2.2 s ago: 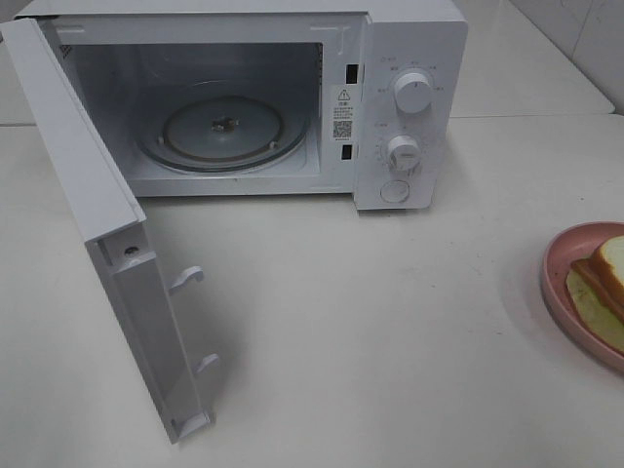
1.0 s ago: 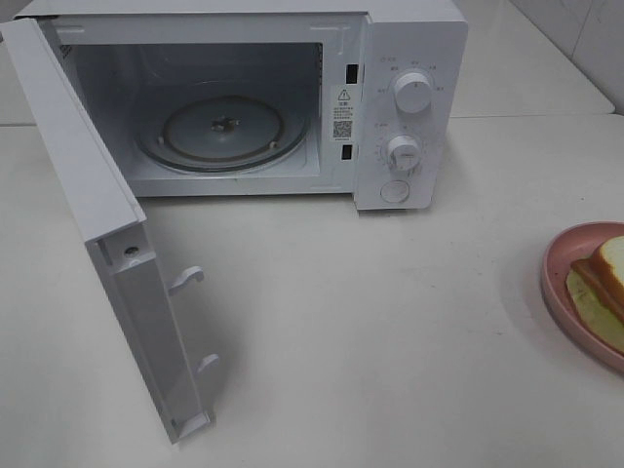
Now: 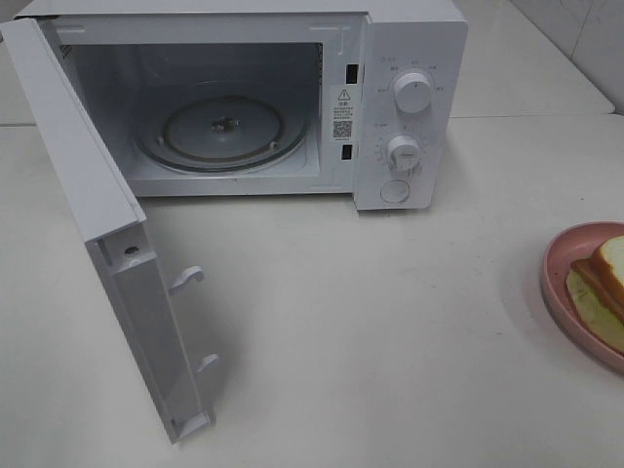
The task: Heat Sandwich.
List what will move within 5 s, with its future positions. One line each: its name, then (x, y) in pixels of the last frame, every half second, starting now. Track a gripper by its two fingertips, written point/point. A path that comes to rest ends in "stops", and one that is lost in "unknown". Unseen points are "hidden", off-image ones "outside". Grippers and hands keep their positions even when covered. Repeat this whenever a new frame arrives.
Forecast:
white microwave door: (105, 226) (105, 226) (105, 226) (105, 226) (105, 226) (105, 226) (105, 226) (105, 226) (161, 174) (194, 136) (195, 121)
black robot gripper: outside outside outside outside outside outside outside (42, 159)/(46, 221) (139, 148)/(149, 199) (227, 130)/(248, 171) (295, 102)/(336, 134)

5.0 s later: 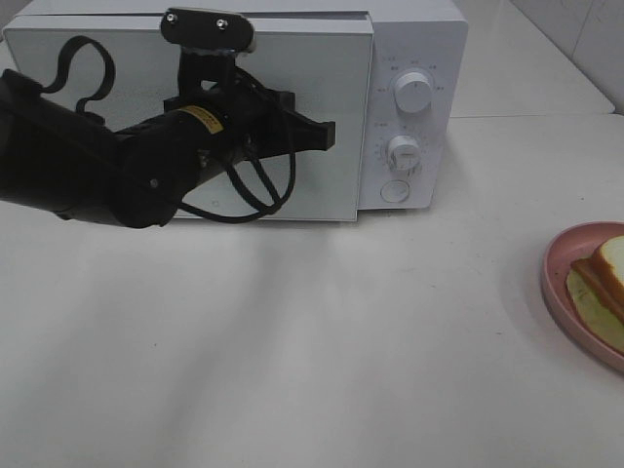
black robot gripper: (293, 102)/(333, 135) (317, 104)/(360, 130) (328, 104)/(373, 130) (325, 98)/(370, 120) (319, 102)/(361, 110) (311, 177)/(339, 165) (242, 234)/(263, 240) (151, 295)/(169, 300) (11, 281)/(23, 276) outside outside

